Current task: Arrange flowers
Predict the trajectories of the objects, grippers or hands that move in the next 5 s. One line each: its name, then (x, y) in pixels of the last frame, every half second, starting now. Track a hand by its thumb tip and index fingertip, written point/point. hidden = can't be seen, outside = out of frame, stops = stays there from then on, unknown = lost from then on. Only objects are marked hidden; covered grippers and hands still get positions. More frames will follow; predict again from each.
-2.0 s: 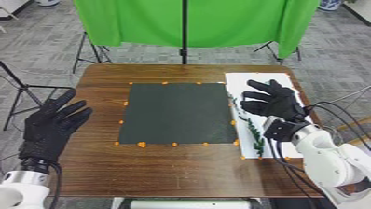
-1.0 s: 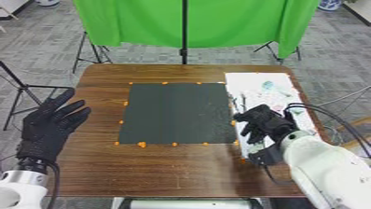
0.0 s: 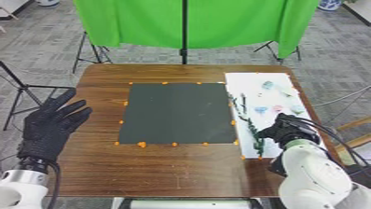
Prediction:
green leafy sprig: (256, 137) (256, 137) (256, 137) (256, 137) (256, 134) (259, 125) (216, 117) (172, 108) (161, 113) (158, 121) (152, 125)
left: (85, 118)/(90, 110) (86, 118)/(91, 109) (86, 117)/(92, 109) (86, 117)/(92, 109) (85, 117)/(91, 108) (83, 113)/(89, 104) (93, 95)/(99, 87) (103, 77)/(110, 70) (116, 71)/(124, 64) (129, 69)/(138, 61) (120, 62)/(129, 54)
right: (257, 135)/(272, 141) (255, 140)/(265, 146) (253, 145)/(259, 150) (251, 145)/(257, 148) (254, 141)/(259, 144) (255, 130)/(260, 135) (213, 123)/(218, 126) (171, 116)/(175, 118) (162, 121)/(165, 123) (161, 130)/(164, 132) (154, 134)/(158, 137)

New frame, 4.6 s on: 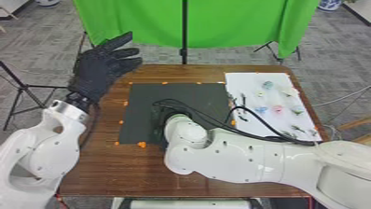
green leafy sprig: (158, 123) (150, 125) (143, 127) stops
thin branched stem with small buds: (299, 137) (299, 137) (299, 137) (299, 137) (299, 137) hidden hidden (299, 137) (299, 137) (299, 137) (266, 116)
left: (132, 68)/(141, 60) (117, 61)/(126, 53) (102, 54)/(110, 45) (101, 70)/(109, 62) (78, 88)/(85, 80) (67, 105)/(74, 96) (65, 105)/(72, 97) (64, 104)/(71, 96) stops
right: (161, 131)/(164, 134) (152, 135)/(157, 137) (144, 138)/(149, 141) (148, 124)/(159, 129) (168, 99)/(180, 101) (223, 92)/(237, 87) (270, 116)/(283, 118) (297, 138)/(311, 143) (299, 146)/(310, 146) (305, 140)/(310, 143) (273, 120)/(279, 123)

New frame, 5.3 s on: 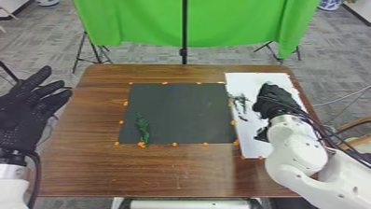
thin branched stem with small buds: (246, 103) (182, 88) (175, 102) (169, 116) (163, 127) stops
left: (65, 101)/(71, 92) (67, 89)/(74, 81) (72, 85)/(79, 77) (77, 82)/(84, 73) (81, 79)/(88, 71) (81, 84)/(88, 76) (78, 89)/(85, 81) (75, 94)/(82, 86) stops
right: (254, 107)/(260, 111) (188, 88)/(193, 92) (181, 101)/(186, 105) (175, 115)/(180, 119) (169, 127)/(174, 130) (164, 129)/(171, 133) (173, 131)/(182, 135) (182, 132)/(193, 137) (177, 137)/(188, 138) (173, 141)/(183, 140) (171, 140)/(181, 138)

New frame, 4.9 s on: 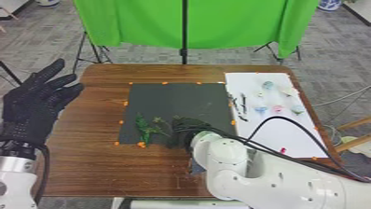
right: (169, 145)/(179, 141) (180, 122)/(193, 124) (211, 101)/(221, 101) (228, 96)/(236, 98) (230, 101)/(238, 103) (233, 105)/(240, 107) (235, 106)/(242, 109) (236, 105)/(243, 108) (236, 107)/(244, 109) (235, 112)/(242, 115) (235, 109)/(242, 112)

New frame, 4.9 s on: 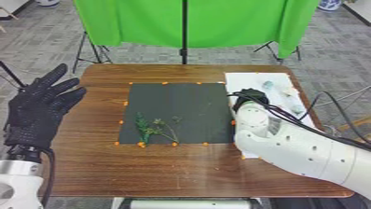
dark green forked stem: hidden (243, 106) (243, 106) (243, 106) hidden hidden hidden (243, 99) (224, 94) (206, 113) (202, 122)
right: (234, 109)/(241, 111) (239, 110)/(245, 112) (240, 100)/(246, 103) (240, 96)/(247, 99) (239, 100)/(246, 103) (238, 104)/(244, 107) (239, 106)/(245, 109) (241, 102)/(247, 105) (223, 96)/(229, 100) (205, 114)/(211, 119) (203, 127)/(209, 131)

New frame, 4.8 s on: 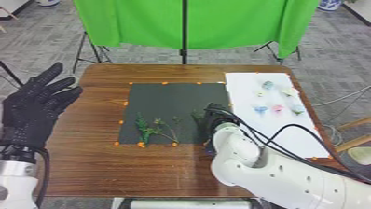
left: (75, 98)/(81, 89) (75, 99)/(81, 90) (74, 99)/(81, 91) (74, 100)/(80, 92) (72, 101)/(79, 93) (72, 101)/(79, 93) (73, 101)/(79, 93) (74, 100)/(80, 92) (76, 98)/(83, 90) (79, 96)/(85, 88) (82, 92)/(89, 84)
right: (203, 127)/(209, 131) (202, 127)/(209, 130) (202, 127)/(210, 130) (211, 122)/(220, 126) (226, 114)/(237, 119) (218, 129)/(228, 136) (208, 133)/(217, 139) (213, 128)/(222, 132) (238, 116)/(247, 117) (253, 114)/(261, 115) (256, 113)/(263, 115)

